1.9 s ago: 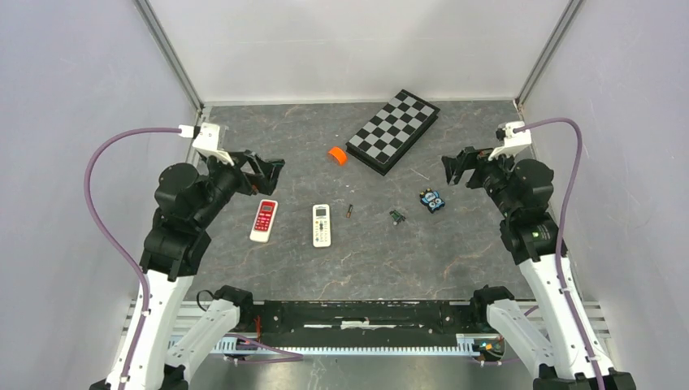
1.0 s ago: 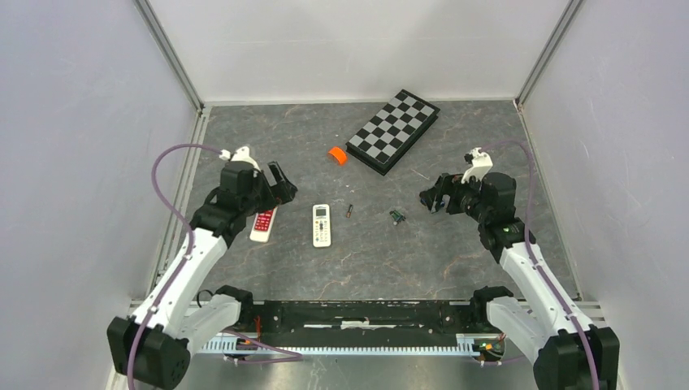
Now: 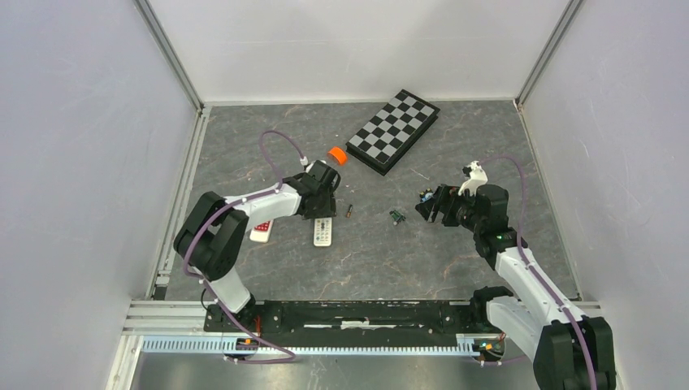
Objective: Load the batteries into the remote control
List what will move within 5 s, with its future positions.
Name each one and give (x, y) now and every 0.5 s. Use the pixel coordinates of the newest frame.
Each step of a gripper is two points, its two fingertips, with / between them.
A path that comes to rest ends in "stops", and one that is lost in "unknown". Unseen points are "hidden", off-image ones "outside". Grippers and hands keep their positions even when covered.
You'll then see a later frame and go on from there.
white remote control: (322, 225) (334, 213) (350, 200) (363, 190) (365, 190) (355, 193) (347, 203) (344, 208) (342, 211) (346, 230) (346, 235)
beige battery cover: hidden hidden hidden hidden hidden (357, 201) (355, 211) (352, 216) (351, 219) (359, 237) (359, 241)
robot's left gripper: (317, 216)/(332, 214) (326, 207)/(341, 205) (351, 183)/(363, 184) (369, 173)/(375, 174) (371, 173)/(373, 175) (347, 176)/(364, 179) (337, 197)/(352, 197) (337, 209)/(347, 209) (340, 208)/(344, 208) (339, 225)/(344, 224) (339, 232)/(343, 230)
robot's right gripper: (417, 206)/(437, 207) (398, 214)/(416, 210) (381, 215)/(386, 203) (369, 218)/(369, 203) (354, 208)/(353, 202) (345, 206)/(352, 192) (352, 221)/(358, 204) (351, 222)/(356, 205) (352, 225)/(356, 208) (358, 226)/(376, 203) (365, 238)/(370, 238)

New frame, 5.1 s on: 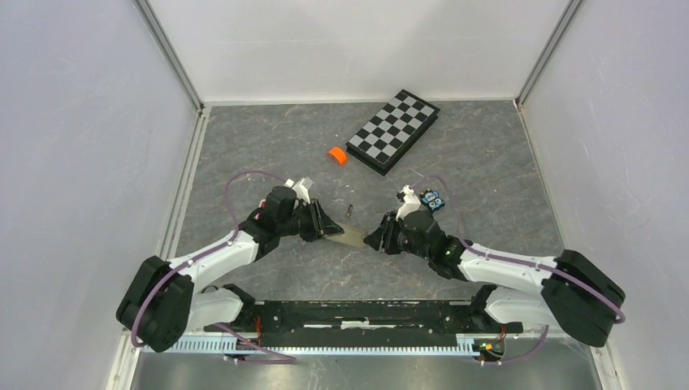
beige battery cover: (358, 241) (357, 244) (356, 245) (356, 245) (356, 245) (354, 246) (357, 245) (360, 240) (373, 233) (397, 236) (397, 236)
robot's right gripper: (365, 239)/(370, 239) (360, 238)/(362, 239) (360, 237)/(364, 238) (357, 236)/(364, 237) (355, 239)/(361, 241) (354, 239)/(359, 241) (357, 239)/(360, 240) (364, 238)/(367, 238) (372, 221)/(378, 220) (375, 224)/(391, 221) (363, 243)/(370, 220)

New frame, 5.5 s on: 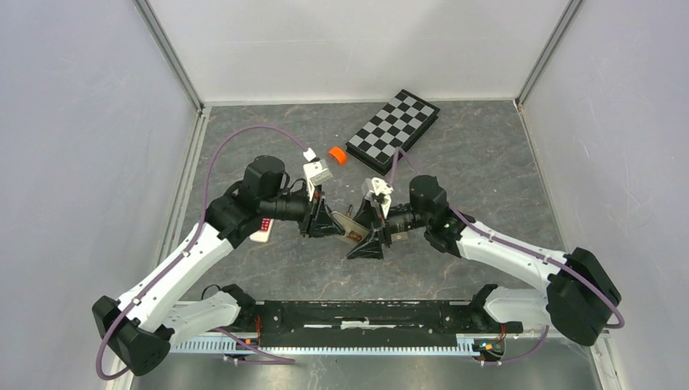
white remote control: (348, 226) (342, 222) (356, 207) (357, 200) (345, 199) (312, 200) (292, 200) (287, 199) (286, 198) (286, 198) (280, 199)
robot's left gripper: (343, 226)/(345, 231) (343, 218)/(347, 234) (357, 186)/(364, 196) (360, 174)/(364, 179) (356, 177)/(358, 178) (307, 173)/(312, 172) (284, 175)/(290, 173) (283, 174)/(288, 172) (282, 171)/(288, 170) (281, 172)/(287, 170) (272, 173)/(278, 171)
robot's right gripper: (347, 255)/(343, 235) (342, 246)/(341, 241) (343, 220)/(342, 216) (344, 213)/(343, 210) (345, 210)/(344, 196) (357, 197)/(365, 193) (347, 205)/(351, 184) (352, 213)/(350, 195) (349, 212)/(347, 201) (348, 213)/(347, 207) (344, 221)/(341, 212)

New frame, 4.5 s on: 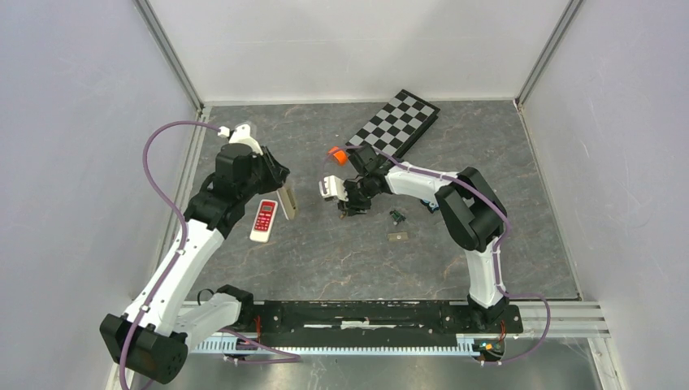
white remote control: (286, 198) (279, 199) (280, 200) (293, 206) (318, 204) (320, 203) (320, 203) (310, 211) (306, 212) (303, 213) (298, 213)
black and copper battery: hidden hidden hidden hidden (350, 197) (359, 226) (367, 251) (367, 251) hidden hidden hidden
robot's left gripper: (281, 172)/(286, 170) (272, 174)/(278, 172) (272, 174)/(277, 172) (289, 181)/(294, 180) (318, 179)/(321, 178) (324, 170)/(326, 168) (313, 183)/(316, 180) (303, 190)/(307, 187) (299, 191)/(303, 188) (296, 188)/(300, 186) (291, 192)/(295, 189)
robot's right gripper: (348, 215)/(346, 206) (344, 220)/(342, 213) (346, 208)/(346, 208) (358, 188)/(358, 188) (344, 183)/(344, 183) (334, 183)/(334, 183) (339, 192)/(349, 186) (363, 236)/(372, 227) (369, 255)/(375, 249) (371, 244)/(371, 244) (366, 232)/(366, 232)

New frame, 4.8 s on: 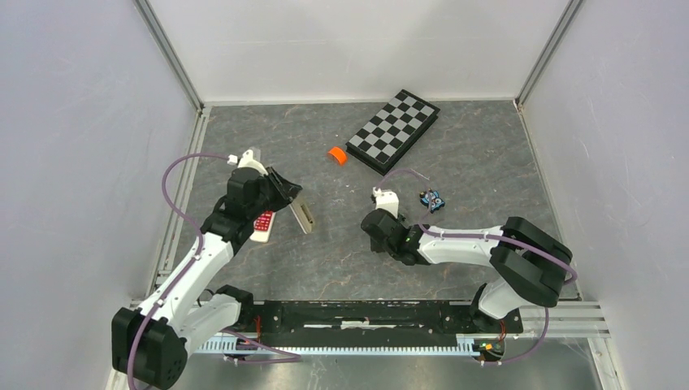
white remote control: (301, 213) (295, 213) (288, 209) (282, 205) (279, 205) (278, 205) (277, 206) (277, 207) (277, 208) (281, 208) (283, 210)
robot's left gripper: (294, 189)/(299, 187) (288, 192)/(292, 189) (279, 186)/(284, 183) (273, 181)/(278, 179) (271, 183)/(275, 180) (270, 183)/(274, 181) (270, 185)/(274, 182) (269, 186)/(273, 183) (269, 186)/(273, 183) (277, 189)/(282, 187) (276, 187)/(280, 184)
robot's right gripper: (374, 237)/(374, 237) (364, 233)/(370, 235) (358, 215)/(372, 203) (367, 236)/(365, 218) (368, 241)/(364, 225) (359, 238)/(354, 224) (355, 234)/(353, 231) (348, 237)/(347, 234) (347, 234)/(347, 234) (351, 231)/(352, 225) (357, 226)/(360, 220)

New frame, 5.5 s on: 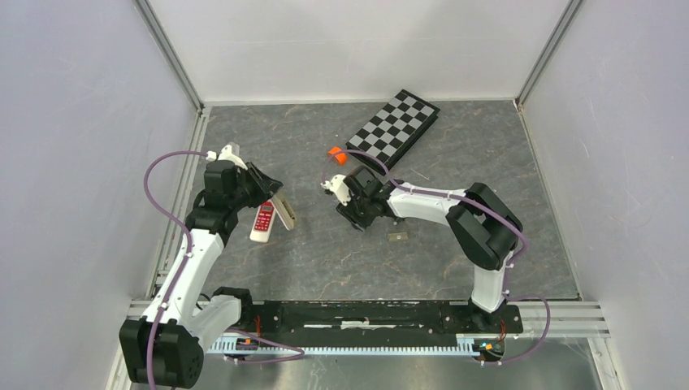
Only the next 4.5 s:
white remote control: (283, 209) (283, 209) (300, 206) (320, 202) (331, 200) stops
robot's left gripper: (276, 187)/(280, 184) (276, 186)/(280, 184) (304, 186)/(307, 184) (325, 176)/(327, 175) stops
robot's right gripper: (356, 226)/(360, 220) (355, 220)/(355, 220) (364, 213)/(364, 213) (340, 188)/(340, 188) (335, 191)/(335, 191) (334, 190)/(334, 190) (334, 198)/(338, 194) (330, 191)/(352, 180) (340, 191)/(353, 202) (336, 189)/(346, 207)

